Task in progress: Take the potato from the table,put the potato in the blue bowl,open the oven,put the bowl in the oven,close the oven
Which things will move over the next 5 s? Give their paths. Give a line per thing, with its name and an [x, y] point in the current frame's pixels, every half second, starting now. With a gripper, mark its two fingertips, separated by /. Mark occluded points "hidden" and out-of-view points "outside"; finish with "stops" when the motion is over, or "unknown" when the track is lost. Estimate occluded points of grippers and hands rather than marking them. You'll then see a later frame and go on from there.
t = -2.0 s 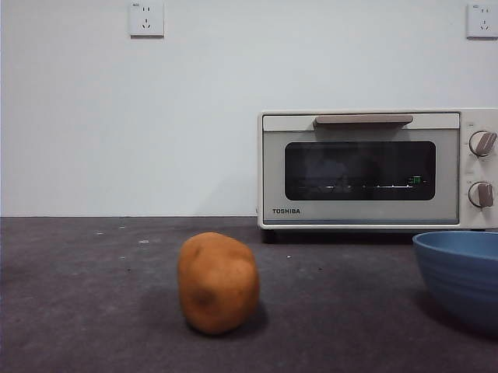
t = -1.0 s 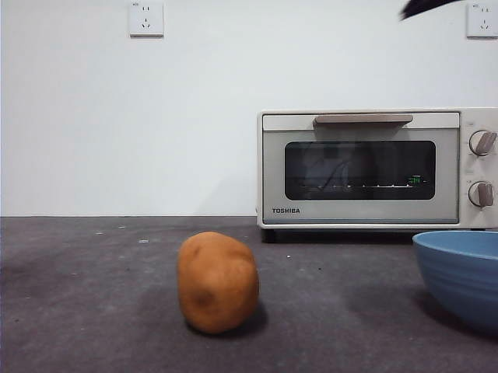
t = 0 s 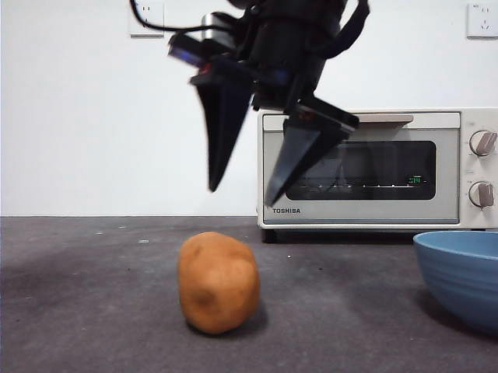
orange-brown potato: [219, 283] [219, 283] [252, 263] [392, 56] [490, 134] [491, 227] [494, 252] [484, 262] [478, 266] stops
left gripper: outside outside outside outside [6, 91]/[13, 85] [11, 99]/[20, 94] [14, 98]/[22, 93] [24, 93]/[32, 87] [80, 71]/[87, 66] [212, 62]/[217, 58] [312, 74]/[317, 70]
right gripper: [212, 191]/[268, 206] [176, 258]/[265, 264] [203, 267]/[285, 255] [348, 70]/[414, 42] [461, 136]/[496, 128] [461, 238]/[496, 232] [464, 251]/[496, 247] [453, 204]/[496, 199] outside outside outside

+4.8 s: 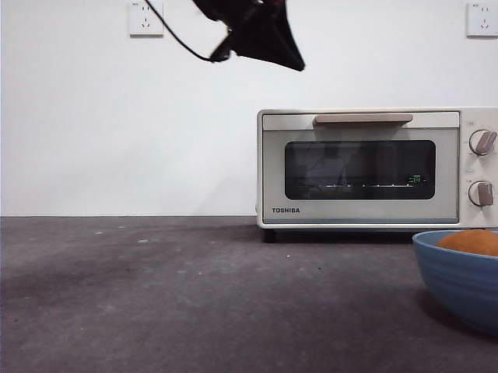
oven door with glass window: [361, 168] [361, 168] [361, 168] [363, 168] [366, 168] [372, 175] [377, 182] [384, 223] [385, 231] stops
left gripper: [300, 71]/[304, 67] [334, 80]/[339, 77] [344, 114]/[349, 111] [349, 116]/[354, 114] [361, 120]/[367, 118] [385, 138]/[391, 135] [385, 157]/[391, 154] [385, 217]/[391, 214] [379, 125]/[386, 123] outside outside

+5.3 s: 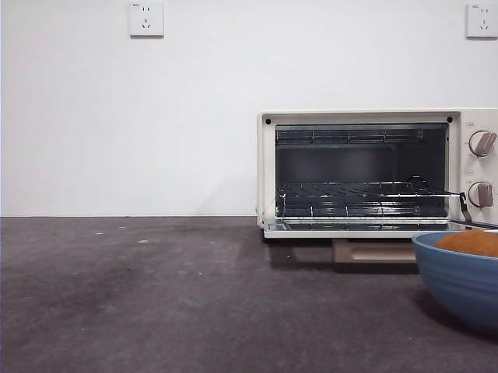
orange-brown potato: [477, 266] [477, 266] [477, 266] [457, 252] [401, 140] [355, 145] [347, 153] [357, 162] hidden hidden hidden
blue bowl: [495, 281] [495, 281] [495, 281] [474, 270] [417, 154] [364, 155] [351, 158] [355, 167] [352, 170] stops
right gripper: outside outside outside outside [481, 144]/[489, 148] [410, 152]/[414, 157] [387, 162]/[390, 167] [385, 168]/[393, 176] [372, 154]/[394, 167] [371, 107]/[397, 119] outside

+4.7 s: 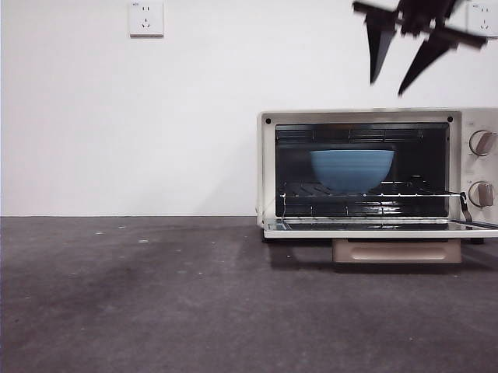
blue bowl: [352, 170] [352, 170] [352, 170] [352, 170] [352, 170] [352, 170] [352, 170] [352, 169] [351, 163] [344, 160] [338, 164]
oven door with glass window: [385, 231] [385, 231] [385, 231] [385, 231] [385, 231] [385, 231] [385, 231] [385, 229] [382, 205] [370, 177] [361, 168]
left gripper: outside outside outside [234, 89]/[239, 84] [244, 205]/[248, 201] [247, 244]/[251, 241] [257, 252]/[261, 249] [270, 259]/[274, 256] [281, 228]/[284, 224] [293, 172]/[297, 169] [300, 135]/[303, 131]

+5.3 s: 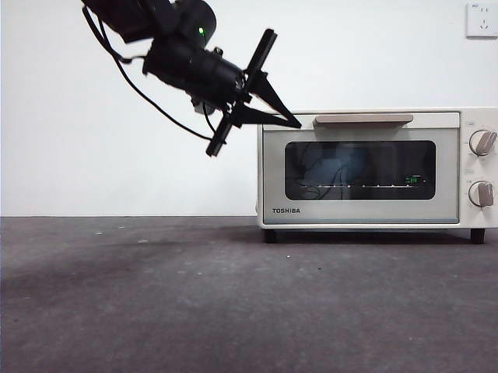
left gripper: [299, 128]/[301, 125] [264, 36]/[268, 32] outside outside outside outside outside outside outside outside outside

